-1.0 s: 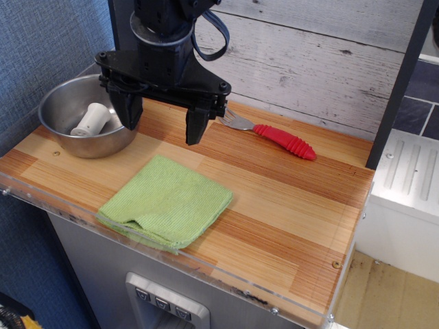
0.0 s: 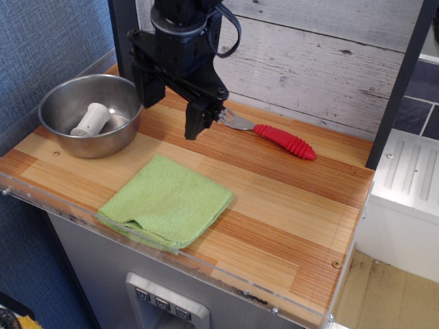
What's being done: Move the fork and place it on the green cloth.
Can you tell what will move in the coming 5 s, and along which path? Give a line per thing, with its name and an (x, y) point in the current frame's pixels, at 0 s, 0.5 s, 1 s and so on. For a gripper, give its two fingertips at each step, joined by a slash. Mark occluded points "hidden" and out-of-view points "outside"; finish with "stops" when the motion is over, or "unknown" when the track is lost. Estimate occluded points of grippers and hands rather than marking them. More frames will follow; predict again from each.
fork with red handle: (270, 134) (270, 134) (270, 134) (270, 134) (270, 134) (270, 134) (270, 134) (272, 128) (273, 123) (258, 122) (237, 157)
black robot gripper: (190, 138)/(148, 107) (189, 122)/(195, 84) (227, 135)/(250, 95) (246, 136)/(272, 102) (269, 134)/(298, 106) (269, 144)/(294, 119) (270, 154)/(290, 133) (273, 144)/(288, 126) (276, 135)/(286, 120) (261, 138)/(272, 120) (239, 176)/(252, 156)

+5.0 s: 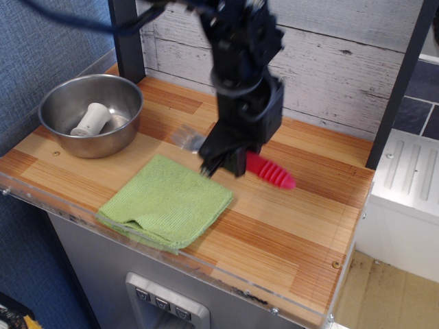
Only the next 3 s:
fork with red handle: (237, 157) (224, 200) (224, 229) (219, 234) stops
black robot gripper: (239, 176)/(252, 156) (224, 220)/(239, 199) (224, 250)/(238, 228) (217, 262)/(244, 224) (214, 264)/(246, 221) (228, 220)/(260, 175) (237, 193)/(269, 148)

